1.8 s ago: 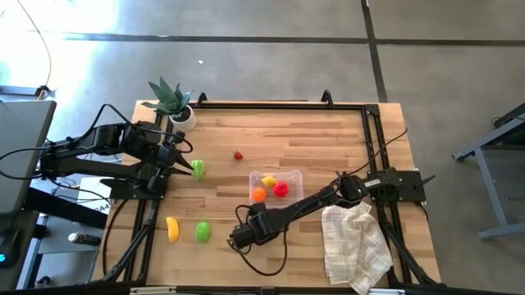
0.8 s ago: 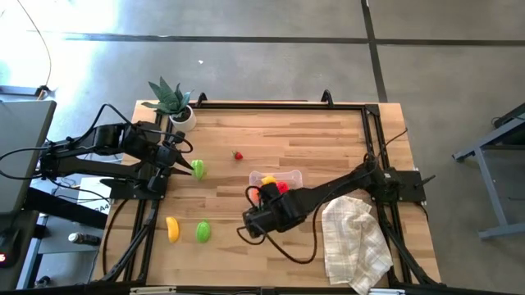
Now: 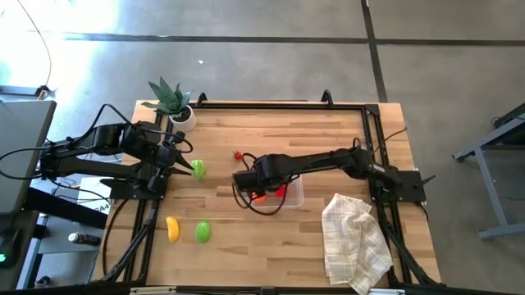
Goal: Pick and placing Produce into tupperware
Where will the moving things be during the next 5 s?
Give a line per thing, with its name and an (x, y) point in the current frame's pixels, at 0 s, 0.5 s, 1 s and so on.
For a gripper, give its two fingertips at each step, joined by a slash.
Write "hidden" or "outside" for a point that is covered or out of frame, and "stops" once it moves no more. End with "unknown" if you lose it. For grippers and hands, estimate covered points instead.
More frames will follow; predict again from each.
robot's right gripper: (264, 188)/(279, 181) (264, 191)/(279, 183) (263, 198)/(277, 191) (263, 203)/(276, 196) (264, 200)/(276, 191) (262, 200)/(276, 190) (262, 202)/(277, 192) (251, 188)/(265, 174) (233, 181)/(240, 162) (238, 160)/(242, 145) (240, 160)/(244, 148)

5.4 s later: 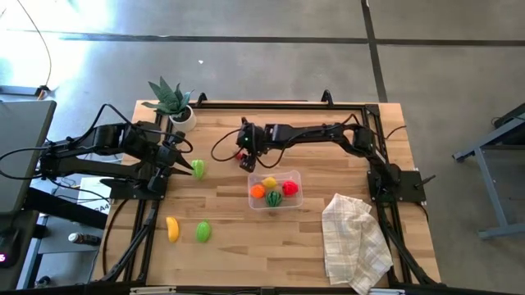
robot's right gripper: (241, 158)/(245, 148) (239, 162)/(243, 153) (238, 160)/(241, 151) (238, 162)/(240, 152) (238, 163)/(239, 153) (236, 162)/(238, 152) (237, 160)/(238, 152) (235, 158)/(236, 152) (235, 158)/(236, 152) (233, 156)/(235, 151) (242, 148)/(244, 143)

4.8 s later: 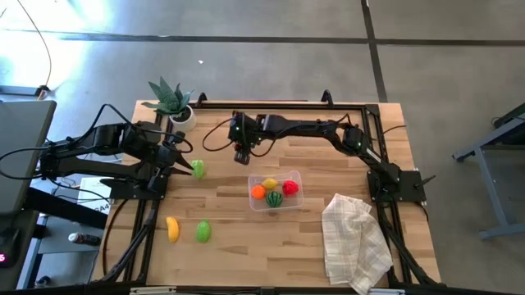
robot's right gripper: (235, 149)/(237, 143) (253, 147)/(256, 142) (266, 159)/(269, 153) (275, 181)/(280, 175) (274, 188)/(278, 183) (272, 190)/(276, 185) (273, 188)/(276, 183) (272, 188)/(277, 183) (271, 190)/(277, 182) (269, 190)/(274, 182) (281, 159)/(284, 153)

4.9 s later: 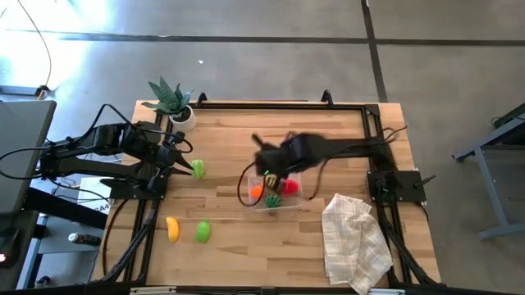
robot's left gripper: (193, 170)/(192, 174) (193, 170)/(192, 174) (193, 170)/(192, 174) (193, 171)/(192, 174) (193, 170)/(192, 174) (193, 170)/(192, 174) (193, 170)/(192, 174) (193, 170)/(192, 174) (194, 167)/(193, 171) (202, 157)/(201, 162) (205, 148)/(205, 153)
robot's right gripper: (277, 167)/(280, 160) (346, 144)/(348, 140) (347, 166)/(346, 162) (370, 142)/(369, 138) (355, 169)/(354, 165) (347, 174)/(346, 169) (343, 170)/(343, 165) stops

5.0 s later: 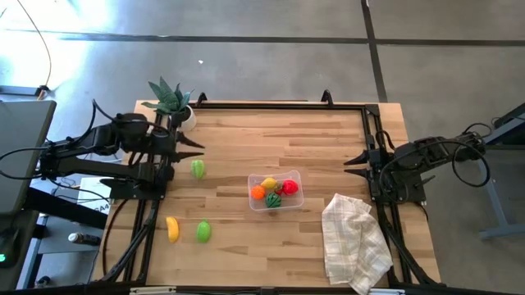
robot's left gripper: (205, 148)/(205, 153) (217, 144)/(216, 148) (191, 134)/(193, 137) (187, 156)/(190, 159) (190, 169)/(193, 170) (191, 168)/(198, 173) (190, 161)/(203, 168) (189, 162)/(202, 170) (194, 167)/(208, 172) (191, 165)/(205, 169) (190, 166)/(204, 170)

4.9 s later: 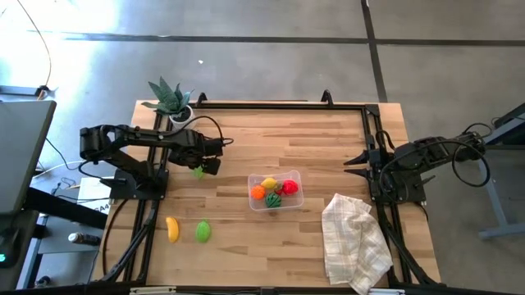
light green toy grapes: (198, 169) (199, 169) (201, 169) (200, 170) (200, 170) (200, 170) (200, 170) (200, 170) (215, 164) (234, 158) (253, 152)
robot's left gripper: (190, 165)/(204, 169) (192, 168)/(205, 173) (195, 166)/(209, 171) (196, 166)/(209, 171) (197, 166)/(207, 170) (197, 166)/(207, 170) (197, 166)/(208, 170) (197, 166)/(207, 170) (199, 167)/(208, 172) (221, 156)/(227, 164) (256, 143)/(258, 156)

